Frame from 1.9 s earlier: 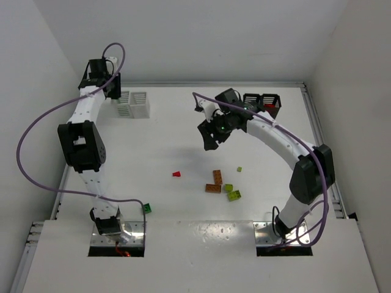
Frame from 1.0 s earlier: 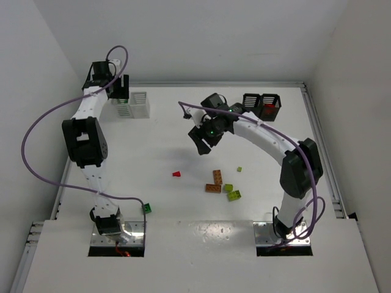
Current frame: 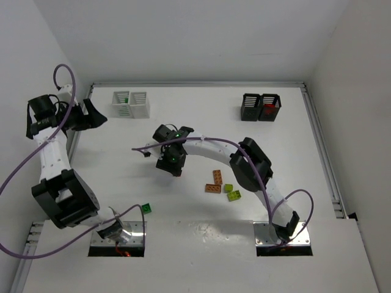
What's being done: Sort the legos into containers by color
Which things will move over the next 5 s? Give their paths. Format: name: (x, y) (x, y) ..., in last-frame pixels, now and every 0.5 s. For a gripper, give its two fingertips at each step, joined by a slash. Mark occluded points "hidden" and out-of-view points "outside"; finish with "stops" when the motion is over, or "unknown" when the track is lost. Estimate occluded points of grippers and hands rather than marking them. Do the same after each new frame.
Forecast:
small red lego: (177, 174) hidden hidden (179, 177) hidden hidden (274, 105) (272, 106) stops
robot's left gripper: (92, 120)/(107, 118) (90, 118)/(106, 117) (90, 118)/(106, 118) (90, 119)/(106, 120) (137, 115)/(151, 126) (151, 140)/(161, 154) (146, 149)/(155, 165) (138, 164)/(143, 184) (138, 183)/(138, 204) (148, 191)/(148, 211) (147, 195)/(148, 215)
robot's right gripper: (176, 175)/(178, 165) (178, 176)/(180, 168) (178, 176)/(179, 172) (181, 175)/(182, 172) (224, 113)/(226, 111) (275, 94)/(278, 93) (274, 99)/(278, 99) (271, 103)/(279, 101) (264, 105)/(274, 103) (255, 105)/(265, 103) (255, 107)/(265, 105)

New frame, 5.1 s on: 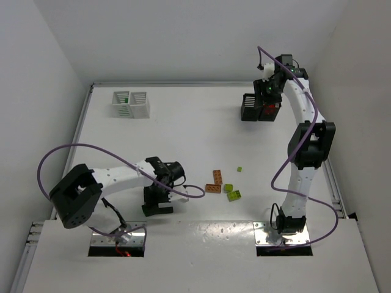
dark green square lego: (147, 208) (147, 208) (147, 208) (147, 208) (146, 208) hidden hidden hidden hidden (122, 101) (122, 101)
robot's left gripper: (147, 195)/(148, 216) (145, 196)/(147, 213) (145, 198)/(146, 214) (145, 202)/(146, 214) (145, 205)/(145, 213) (157, 196)/(158, 203) (149, 109)/(155, 114) (120, 94)/(127, 95) (119, 92)/(125, 92) (114, 92)/(126, 93) (104, 83)/(125, 85)
robot's right gripper: (255, 107)/(265, 105) (255, 108)/(265, 106) (257, 107)/(267, 105) (258, 107)/(268, 105) (258, 108)/(268, 106) (255, 108)/(265, 106) (243, 119)/(252, 117) (242, 122)/(251, 120) (242, 123)/(251, 120) (239, 134)/(247, 132) (242, 156)/(250, 152)

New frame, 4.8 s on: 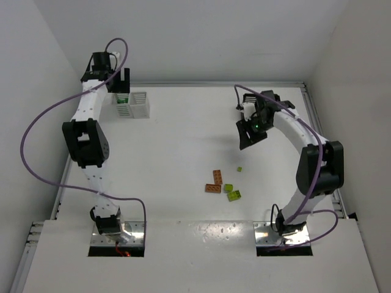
lime square lego: (229, 188) (229, 188) hidden hidden hidden hidden hidden hidden hidden hidden (249, 114)
robot's left gripper: (107, 89)/(127, 90) (114, 88)/(136, 95) (115, 99)/(136, 106) (112, 104)/(134, 111) (114, 112)/(135, 120) (119, 120)/(139, 130) (149, 135)/(161, 153) (161, 149)/(170, 168) (166, 151)/(175, 169) (181, 160)/(186, 179) (196, 178)/(196, 199)
robot's right gripper: (241, 148)/(249, 144) (237, 173)/(242, 167) (230, 190)/(233, 181) (228, 192)/(231, 183) (226, 192)/(229, 184) (225, 179)/(226, 175) (220, 121)/(224, 117) (252, 91)/(256, 89) (248, 96)/(255, 94) (247, 98)/(255, 95) (257, 100)/(266, 98)

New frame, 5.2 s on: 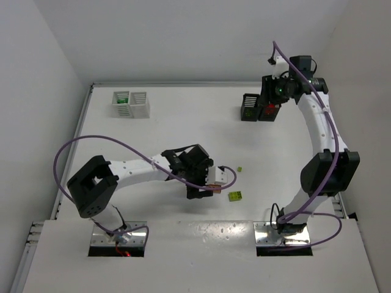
robot's left gripper: (203, 177)/(202, 198) (213, 177)/(211, 196) (211, 182)/(210, 199) (213, 188)/(212, 196) (204, 184)/(204, 190) (160, 112)/(164, 119) (123, 87)/(129, 91) (129, 95)/(134, 98) (132, 97)/(138, 100) (131, 93)/(142, 97) (126, 101)/(139, 106)
robot's right gripper: (259, 102)/(267, 100) (261, 101)/(270, 100) (262, 102)/(270, 100) (262, 102)/(270, 101) (261, 102)/(270, 101) (260, 104)/(268, 102) (260, 105)/(268, 104) (260, 105)/(268, 104) (259, 107)/(267, 106) (258, 109)/(266, 108) (247, 153)/(253, 149)

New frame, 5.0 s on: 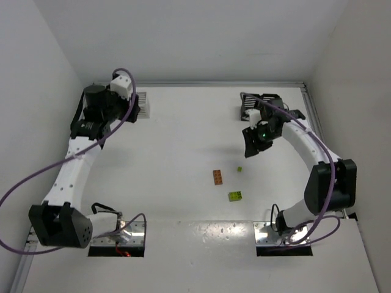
robot's left gripper: (127, 102)/(140, 108) (132, 120)/(145, 126) (133, 124)/(146, 130) (134, 125)/(147, 130) (135, 125)/(147, 131) (135, 125)/(149, 132) (140, 129)/(158, 138) (147, 123)/(166, 130) (178, 136)/(196, 148) (200, 161)/(218, 171) (210, 168)/(226, 174)
robot's right gripper: (246, 156)/(252, 152) (239, 171)/(245, 166) (237, 168)/(243, 161) (235, 170)/(241, 163) (237, 173)/(242, 167) (238, 168)/(240, 166) (227, 106)/(231, 104) (246, 97)/(249, 96) (250, 99)/(253, 98) (246, 103)/(254, 102) (251, 91)/(260, 90)

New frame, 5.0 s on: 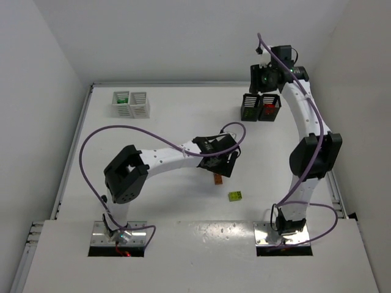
robot's left gripper: (211, 168)/(227, 174) (209, 176)/(224, 181) (210, 177)/(225, 182) (214, 178)/(221, 181) (204, 167)/(211, 169) (146, 108)/(154, 107) (134, 96)/(141, 96) (134, 90)/(140, 90) (134, 96)/(140, 96) (130, 94)/(142, 94) (105, 76)/(123, 73)
robot's right gripper: (251, 90)/(260, 89) (255, 93)/(264, 92) (258, 94)/(268, 93) (259, 93)/(269, 92) (256, 100)/(266, 99) (248, 111)/(256, 109) (247, 138)/(254, 135) (247, 139)/(254, 136) (246, 147)/(253, 143) (245, 154)/(251, 149) (243, 173)/(247, 165)

